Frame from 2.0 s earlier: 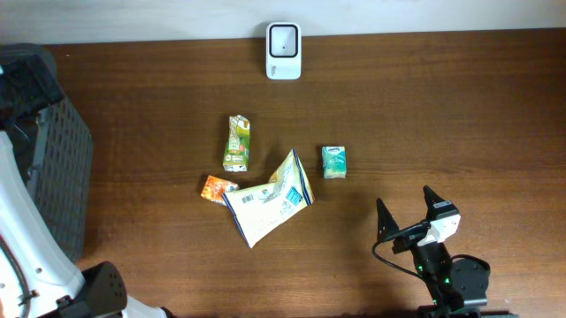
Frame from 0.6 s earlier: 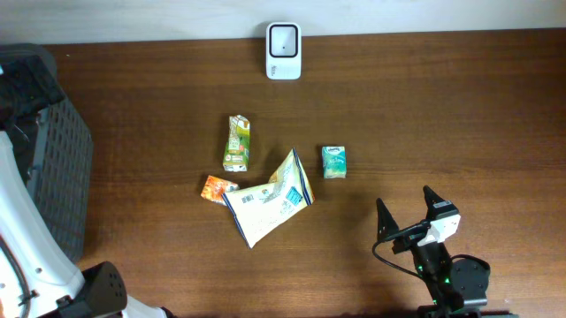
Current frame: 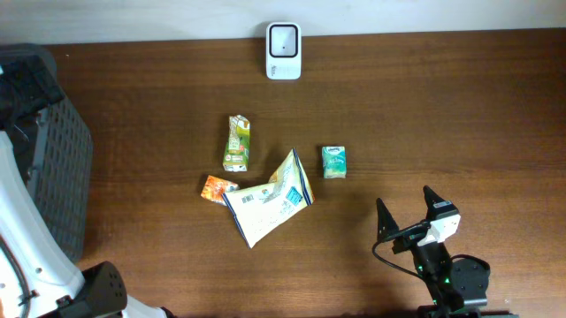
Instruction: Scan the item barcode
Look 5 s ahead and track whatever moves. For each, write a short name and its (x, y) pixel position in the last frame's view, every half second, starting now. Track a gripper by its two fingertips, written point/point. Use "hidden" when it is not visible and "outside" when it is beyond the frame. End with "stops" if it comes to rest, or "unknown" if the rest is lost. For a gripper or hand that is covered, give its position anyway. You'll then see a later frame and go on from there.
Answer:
teal tissue pack: (333, 163) (333, 163) (333, 163) (333, 163) (333, 163) (333, 163) (333, 163) (333, 164) (328, 178) (342, 138) (334, 124)
robot's right gripper: (380, 200)/(423, 187) (380, 200)/(423, 187) (380, 199)/(423, 187) (379, 201)/(422, 185) (369, 127)/(410, 121) (335, 146)/(359, 147) (335, 161)/(347, 162) (337, 162)/(343, 163) (337, 175)/(337, 176) (351, 136)/(351, 137) (355, 115)/(355, 115)

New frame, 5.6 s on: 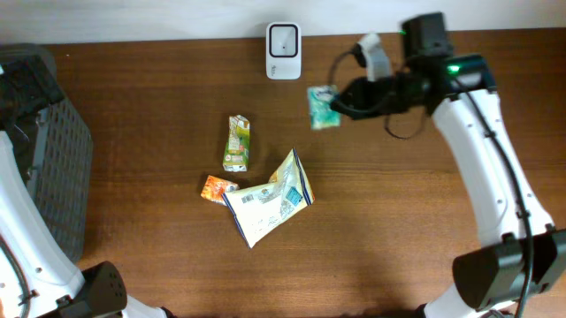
teal tissue pack: (324, 107) hidden (294, 42) (287, 35) (278, 34) hidden (440, 133) (452, 162) stops
robot's right gripper: (333, 104)/(333, 104) (295, 10)/(296, 10) (293, 41)/(293, 41) (282, 32)/(282, 32) (284, 42)/(284, 42) (374, 49)/(375, 49) (450, 135)/(450, 136) (450, 154)/(465, 165) (356, 100)/(376, 104) (240, 160)/(256, 153) (279, 167)/(296, 162)

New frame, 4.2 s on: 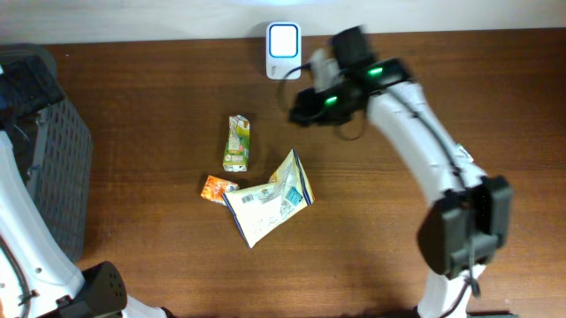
pale yellow snack bag: (270, 201) (270, 201) (270, 201) (278, 201) (292, 195) (294, 193) (304, 184) (313, 175) (314, 170) (313, 162) (314, 150)
robot's right gripper: (286, 121)/(306, 120) (235, 174)/(247, 166) (283, 172)/(284, 172) (275, 205)/(276, 205) (283, 167)/(299, 165) (285, 188)/(296, 161) (308, 180)/(311, 174) (311, 146)/(324, 138) (259, 169)/(259, 169) (299, 193)/(299, 193) (319, 141)/(354, 141)

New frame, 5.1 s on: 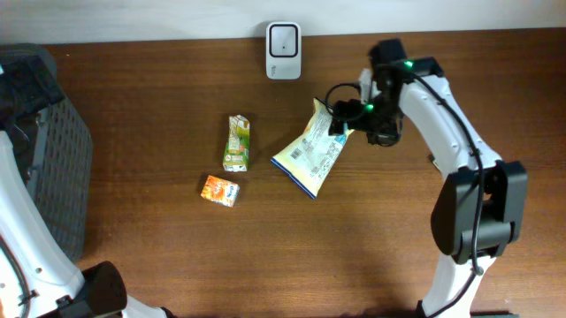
pale yellow snack bag: (316, 148) (312, 148) (313, 152) (321, 163) (326, 172) (326, 173) (321, 175) (315, 163) (310, 110) (305, 57) (300, 17)
robot's right gripper: (330, 134)/(366, 142) (312, 148)/(331, 158) (318, 156)/(318, 156) (333, 168)/(334, 169) (326, 160)/(359, 159) (341, 149)/(363, 129) (328, 163)/(338, 154) (324, 168)/(324, 168) (358, 90)/(358, 90) (353, 67)/(353, 67) (322, 4)/(322, 3)

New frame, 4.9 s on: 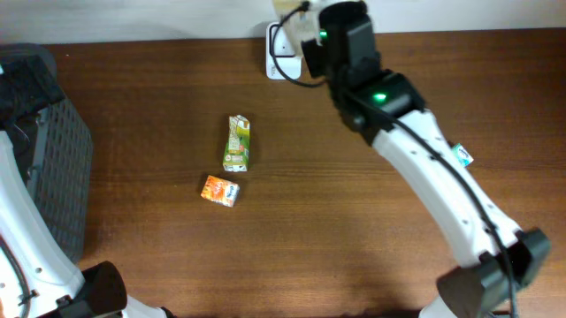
pale yellow snack bag: (301, 18) (300, 15) (296, 12) (288, 12) (295, 19) (297, 20) (349, 49) (436, 95) (439, 135) (441, 150) (441, 149)
robot's right gripper: (328, 16)/(328, 16) (304, 7)/(304, 7) (293, 13)/(293, 12) (285, 10)/(285, 10) (292, 20)/(292, 20) (293, 20)/(293, 20) outside (455, 85)/(455, 85) (460, 148)/(460, 148) (476, 106)/(494, 116) (381, 88)/(402, 90)

